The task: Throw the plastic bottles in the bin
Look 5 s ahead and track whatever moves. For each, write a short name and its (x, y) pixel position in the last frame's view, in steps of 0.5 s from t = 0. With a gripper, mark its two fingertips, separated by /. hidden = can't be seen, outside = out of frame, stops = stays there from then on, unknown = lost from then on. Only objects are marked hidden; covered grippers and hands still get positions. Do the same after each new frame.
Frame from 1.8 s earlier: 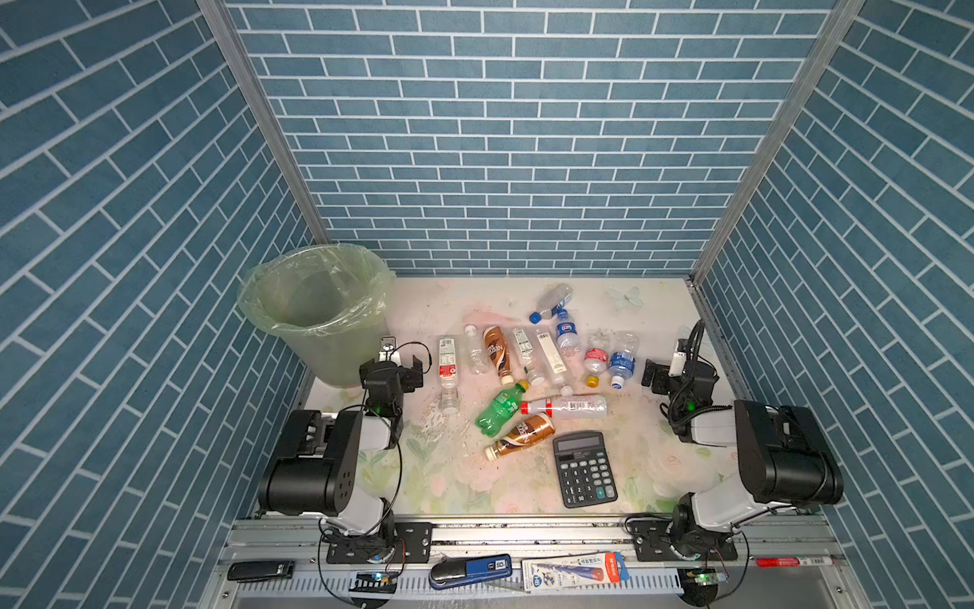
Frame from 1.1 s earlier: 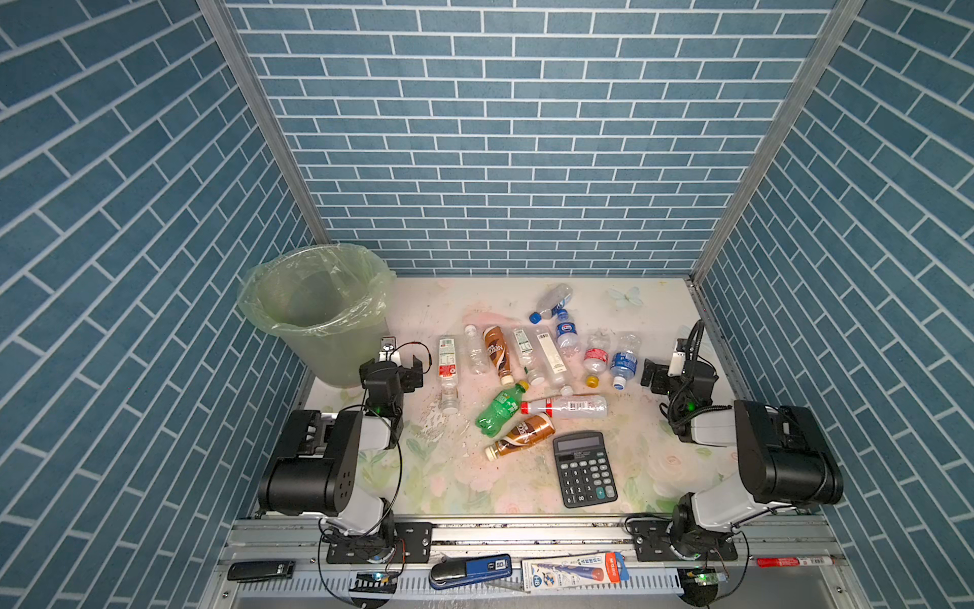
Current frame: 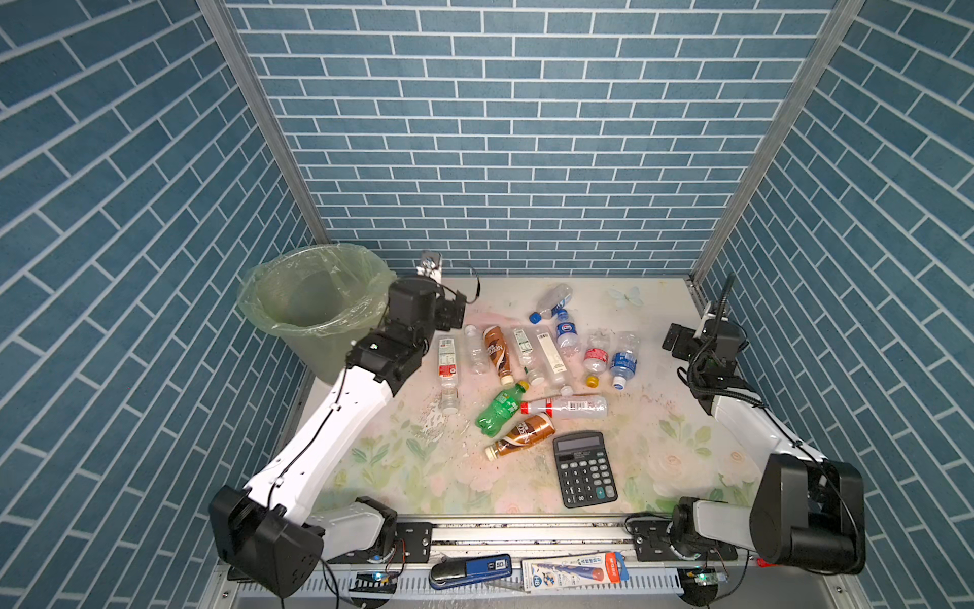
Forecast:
bin with green liner: (318, 314) (318, 314) (318, 314) (318, 314) (318, 312) (370, 290) (409, 277) (431, 271) stops
robot's left gripper: (412, 286)/(457, 295) (355, 276)/(401, 272) (352, 280)/(392, 275) (370, 285)/(388, 282) (381, 283)/(385, 283) (423, 272)/(427, 273) (455, 259)/(458, 260) (467, 253)/(488, 259) (453, 240)/(491, 250) (437, 243)/(479, 252) (465, 332)/(501, 335)
robot's right gripper: (675, 327)/(715, 339) (623, 308)/(664, 310) (560, 321)/(598, 307) (557, 321)/(595, 308) (560, 320)/(597, 308) (561, 319)/(598, 308) (563, 322)/(601, 313) (564, 323)/(601, 315) (579, 334)/(620, 328) (600, 342)/(643, 338) (640, 345)/(681, 355)

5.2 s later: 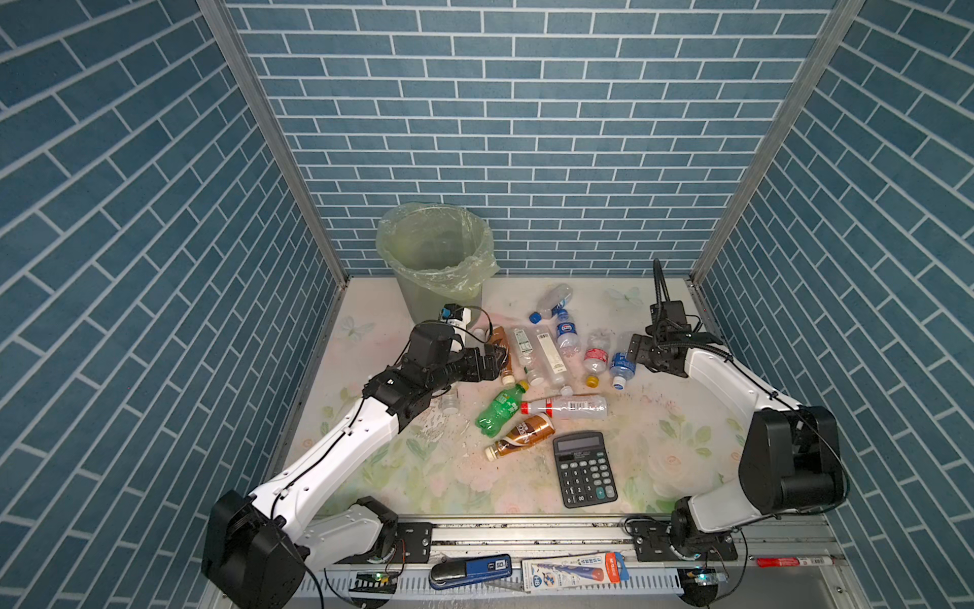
clear bottle with blue label: (624, 361) (627, 360) (629, 362) (629, 358) (612, 309) (544, 231) (523, 166) (519, 151) (496, 175) (486, 170) (477, 173)
robot's left gripper: (471, 351)/(506, 352) (481, 355)/(514, 354) (481, 363)/(515, 362) (481, 364)/(515, 364) (478, 352)/(514, 352) (455, 315)/(493, 311) (412, 296)/(450, 285) (402, 294)/(437, 280) (406, 300)/(440, 286) (442, 288)/(471, 280) (445, 256)/(476, 257)
robot's right gripper: (634, 353)/(671, 363) (615, 356)/(646, 367) (620, 357)/(641, 363) (622, 354)/(642, 361) (599, 299)/(619, 303) (521, 220)/(541, 216) (497, 160)/(518, 152) (513, 122)/(536, 114) (464, 193)/(482, 187) (467, 162)/(485, 156) (463, 164)/(479, 159)

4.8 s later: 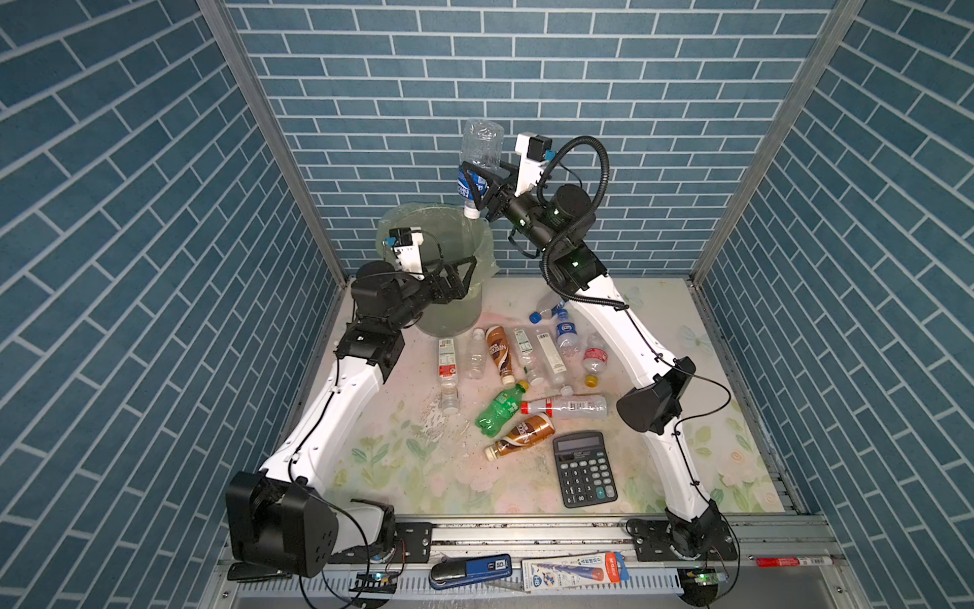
clear bottle with blue label: (479, 167) (474, 182) (468, 194) (463, 195) (462, 195) (455, 195) (436, 175) (399, 129) hidden hidden hidden
robot's left gripper: (445, 261)/(475, 260) (456, 247)/(486, 253) (458, 234)/(483, 240) (462, 233)/(475, 236) (465, 234)/(475, 237) (461, 234)/(472, 237) (439, 225)/(452, 228) (392, 166)/(409, 168) (399, 214)/(442, 215) (397, 210)/(441, 211) (408, 317)/(444, 306)
robot's right gripper: (463, 163)/(481, 158) (460, 168)/(475, 164) (452, 190)/(465, 189) (448, 191)/(460, 190) (448, 191)/(460, 191) (449, 190)/(466, 190) (465, 182)/(491, 178) (495, 186)/(523, 182) (496, 189)/(524, 186) (499, 199)/(528, 197) (528, 266)/(565, 266)

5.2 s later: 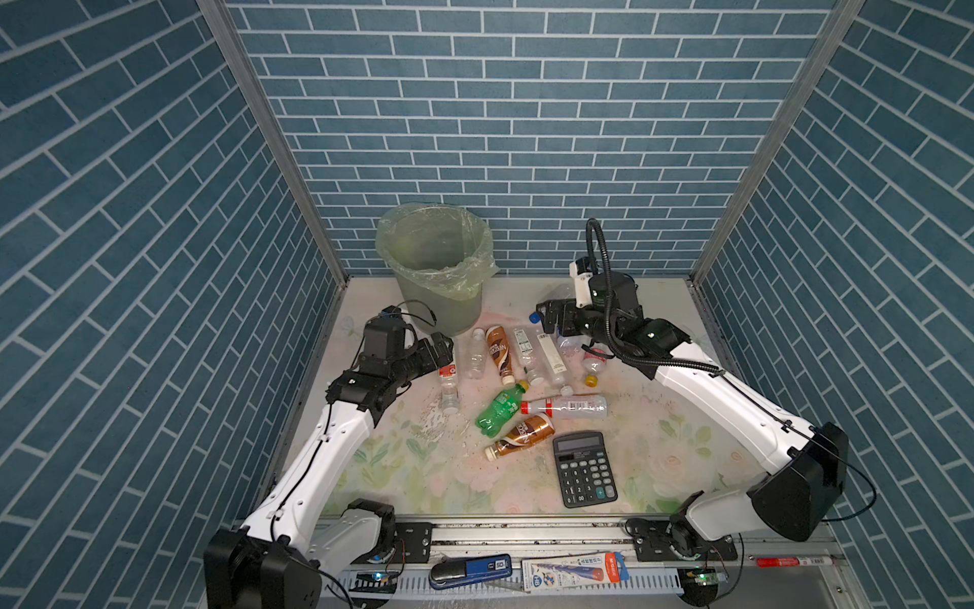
clear bottle with red and white label: (447, 373) (447, 373) (445, 373) (441, 367) (436, 357) (427, 298) (417, 228) hidden hidden hidden hidden
robot's left gripper: (418, 357)/(452, 342) (426, 398)/(458, 386) (438, 408)/(459, 402) (441, 401)/(455, 397) (436, 390)/(451, 386) (426, 357)/(442, 353) (416, 289)/(434, 287) (404, 163)/(427, 163) (415, 147)/(436, 145) (414, 206)/(454, 195) (419, 204)/(459, 193)
robot's right gripper: (538, 307)/(574, 304) (539, 343)/(575, 335) (532, 351)/(567, 343) (530, 354)/(564, 346) (530, 351)/(564, 342) (523, 330)/(553, 313) (514, 313)/(540, 292) (512, 291)/(539, 268) stops

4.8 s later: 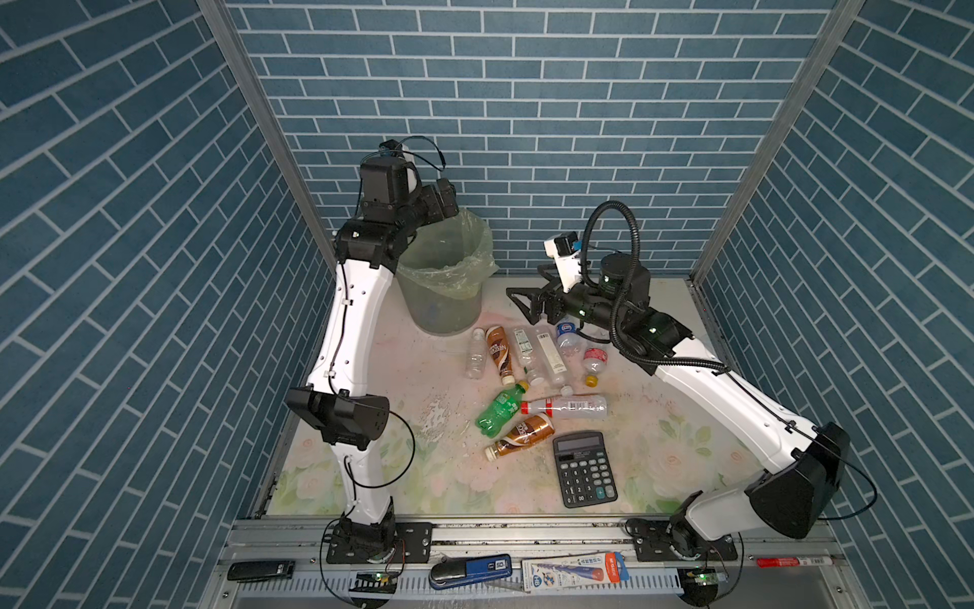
brown coffee bottle: (521, 437) (521, 437) (521, 437) (521, 437) (521, 437) (521, 437) (521, 439) (523, 445) (524, 446) (524, 440) (522, 397)
robot's left gripper: (413, 200)/(453, 189) (445, 222)/(486, 216) (491, 276)/(532, 277) (502, 354)/(540, 367) (520, 404)/(552, 430) (528, 418)/(553, 445) (527, 424)/(548, 448) (526, 430)/(542, 447) (527, 430)/(541, 446) (525, 425)/(538, 440) (529, 387)/(544, 399)
robot's right gripper: (509, 290)/(538, 269) (522, 284)/(553, 269) (571, 311)/(605, 305) (588, 337)/(623, 337) (595, 362)/(630, 364) (596, 386)/(630, 390) stops

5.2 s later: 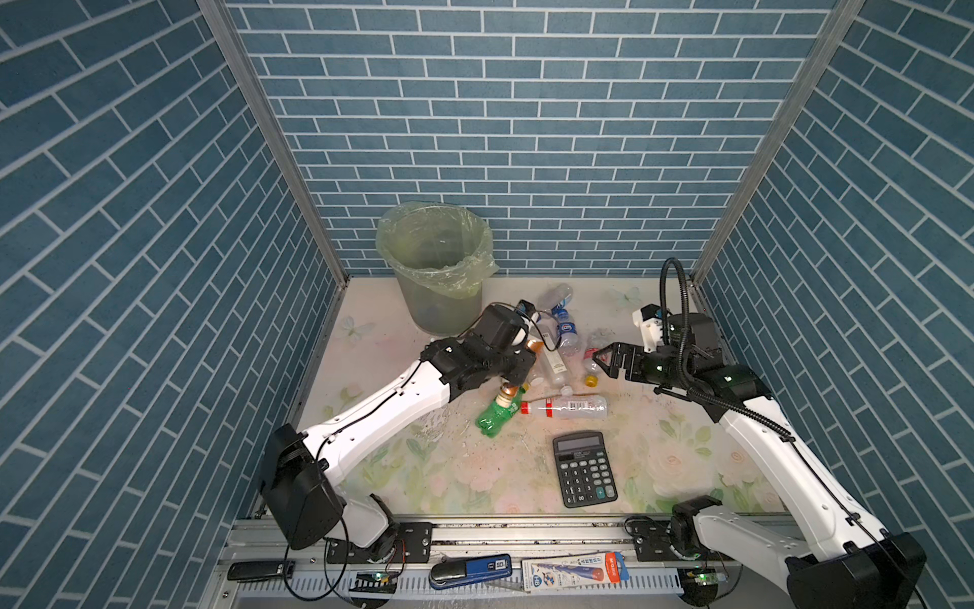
brown coffee bottle: (521, 370) (476, 239) (455, 152) (444, 194) (433, 235) (437, 268) hidden hidden hidden hidden hidden
robot's left gripper: (516, 351)/(534, 360) (466, 226)/(488, 229) (440, 142)/(465, 145) (401, 93)/(431, 96) (385, 150)/(431, 148) (396, 178)/(440, 174) (427, 199)/(471, 199) (469, 255)/(515, 259) (478, 341)/(518, 342) (473, 369)/(510, 367) (478, 369)/(516, 367)
robot's right gripper: (595, 355)/(626, 361) (554, 296)/(587, 291) (514, 263)/(547, 247) (506, 253)/(539, 235) (503, 255)/(535, 238) (506, 256)/(539, 238) (516, 264)/(549, 248) (563, 331)/(599, 322) (571, 401)/(606, 390) (565, 416)/(597, 399) (568, 414)/(597, 396)

